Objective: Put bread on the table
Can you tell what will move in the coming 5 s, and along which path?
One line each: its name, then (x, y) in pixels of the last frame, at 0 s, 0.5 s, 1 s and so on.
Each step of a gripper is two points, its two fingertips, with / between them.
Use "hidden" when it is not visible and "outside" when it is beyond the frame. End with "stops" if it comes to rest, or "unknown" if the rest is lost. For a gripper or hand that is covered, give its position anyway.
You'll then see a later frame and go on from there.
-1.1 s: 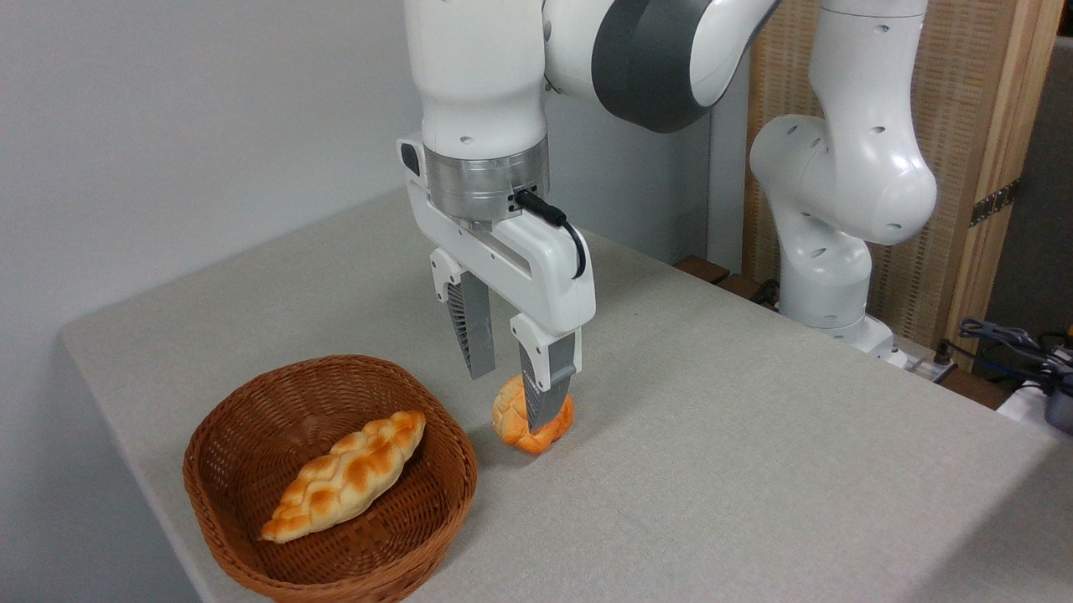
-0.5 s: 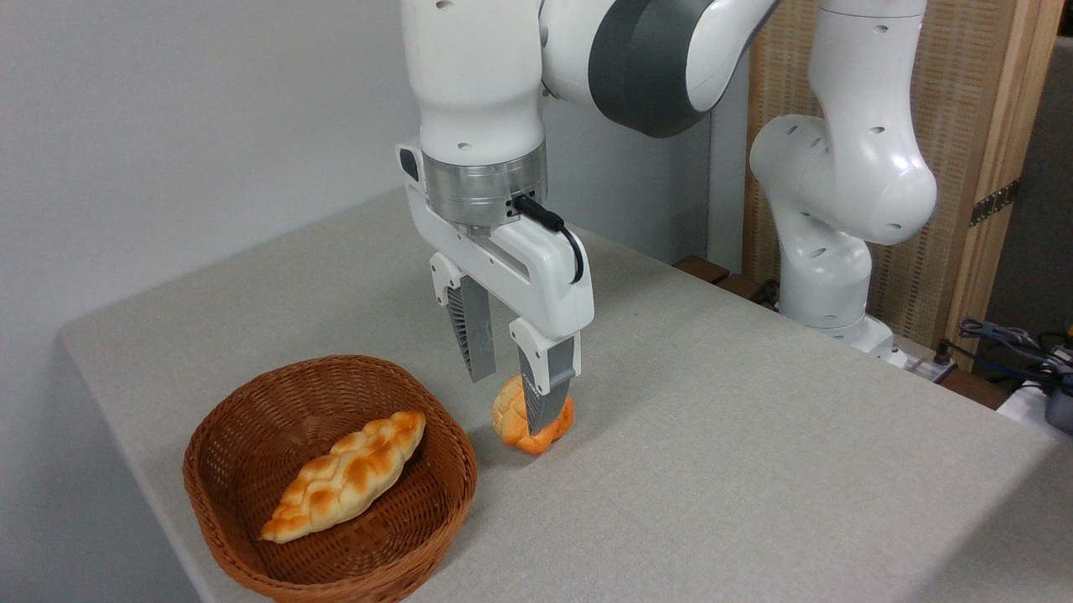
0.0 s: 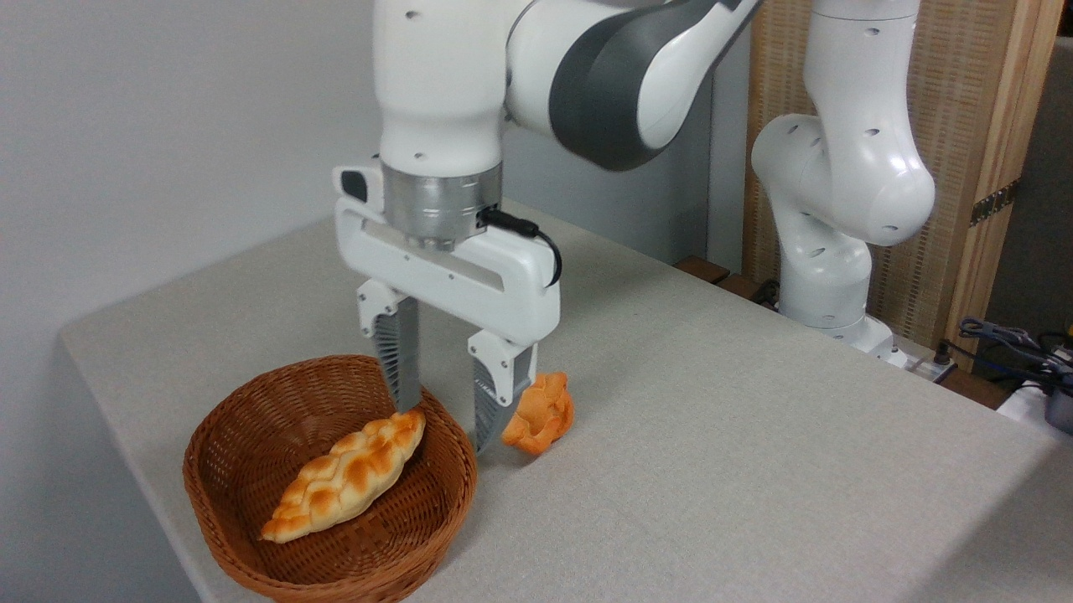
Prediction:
long braided bread: (345, 477) (344, 477) (340, 475) (341, 478) (342, 482) (335, 475) (334, 440) (384, 391) (476, 359) (558, 339) (588, 363)
robot gripper: (406, 412)/(483, 452) (359, 444)/(434, 476) (342, 460)/(405, 490) (348, 463)/(395, 488) (354, 467)/(386, 485) (347, 454)/(367, 468) (342, 413)/(361, 428) (385, 363)/(404, 376) (455, 333)/(474, 345) (509, 311)/(528, 323) (485, 329)/(514, 346)

